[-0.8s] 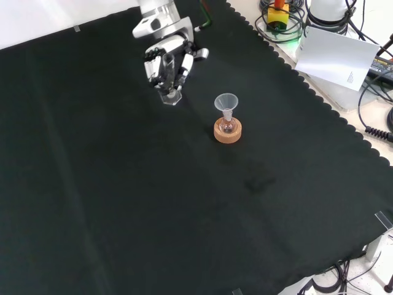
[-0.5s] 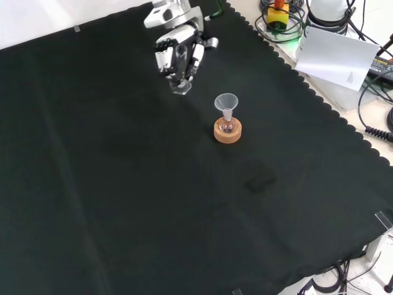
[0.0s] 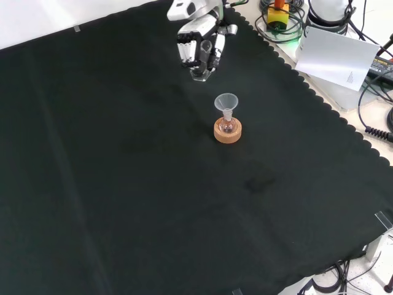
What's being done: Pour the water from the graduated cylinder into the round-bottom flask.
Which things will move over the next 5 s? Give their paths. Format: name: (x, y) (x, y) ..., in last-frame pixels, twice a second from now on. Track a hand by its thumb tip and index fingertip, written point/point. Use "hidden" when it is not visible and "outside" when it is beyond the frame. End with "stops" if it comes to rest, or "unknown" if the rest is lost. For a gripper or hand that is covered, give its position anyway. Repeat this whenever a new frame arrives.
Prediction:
clear graduated cylinder: (203, 60) (212, 61) (214, 64) (215, 68) (216, 70) (218, 71) (219, 72) (220, 73) stops
five-fingered robot hand: (210, 68)/(197, 67) (222, 71)/(209, 73) (223, 73)/(210, 77) (225, 74)/(211, 81) (226, 75)/(212, 84) stops

